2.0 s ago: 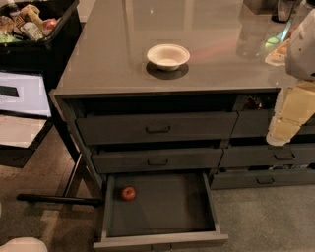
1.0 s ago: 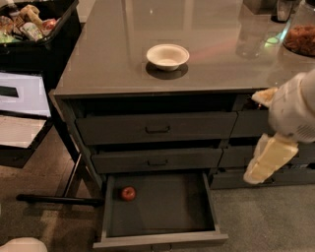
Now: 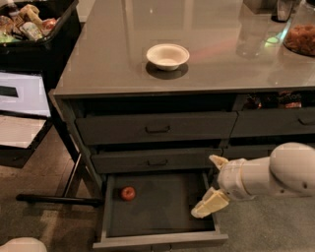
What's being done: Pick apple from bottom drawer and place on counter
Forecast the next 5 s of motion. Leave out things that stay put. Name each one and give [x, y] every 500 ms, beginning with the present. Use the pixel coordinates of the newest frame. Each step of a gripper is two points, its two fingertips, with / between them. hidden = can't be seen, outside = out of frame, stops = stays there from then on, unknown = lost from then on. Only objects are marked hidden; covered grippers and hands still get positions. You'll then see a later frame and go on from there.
robot gripper with yellow fingers: [210, 157]/[194, 214] [208, 159]/[190, 212] [206, 160]/[188, 213] [196, 167]/[177, 215] [185, 174]/[166, 217] [167, 177]/[149, 217] [148, 178]/[131, 216] [148, 179]/[131, 216] [147, 179]/[131, 216] [145, 180]/[130, 216] [139, 177]/[126, 211]

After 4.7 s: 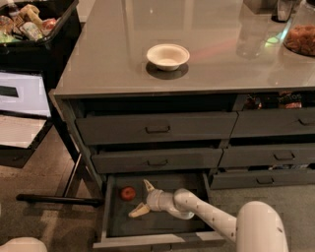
red apple: [128, 193] [128, 193] [128, 193] [128, 193] [128, 190] [132, 191] [135, 192] [142, 192] [152, 190] [161, 188] [170, 182]
robot gripper with yellow fingers: [145, 180]/[130, 216] [138, 176]/[125, 209] [134, 173]/[121, 204] [131, 175]/[121, 203] [129, 182]/[124, 199] [133, 183]/[127, 200] [136, 184]/[131, 202] [142, 183]/[139, 202] [151, 181]/[150, 201] [159, 179]/[160, 199] [166, 172]/[169, 193]

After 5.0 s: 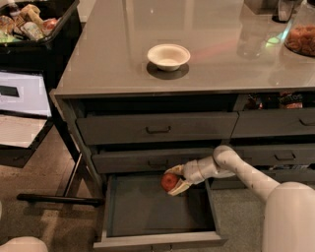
red apple: [170, 182] [171, 182] [175, 183] [179, 182] [183, 179] [187, 177] [187, 177] [175, 144] [158, 101] [143, 72] [119, 56]
robot gripper with yellow fingers: [166, 172]/[169, 193] [167, 172]/[170, 194] [170, 172]/[175, 196] [173, 168]/[178, 198] [176, 163]/[181, 197] [180, 159]/[183, 196] [180, 159]/[183, 196] [169, 126]/[171, 164] [153, 83]/[154, 120] [138, 55]/[140, 91] [114, 40]/[119, 74]

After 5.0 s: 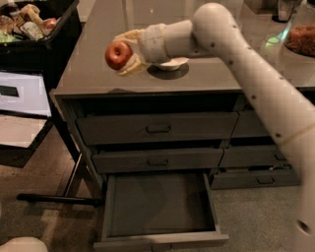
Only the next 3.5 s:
red apple: [119, 56] [82, 62] [60, 69] [71, 66] [88, 61] [96, 64] [100, 67] [107, 69]
robot gripper with yellow fingers: [114, 40]/[119, 74] [77, 46]/[84, 79] [54, 56]/[60, 86] [67, 53]/[70, 82] [86, 48]/[87, 76] [93, 51]/[96, 79] [96, 55]/[99, 82] [101, 44]/[108, 93]

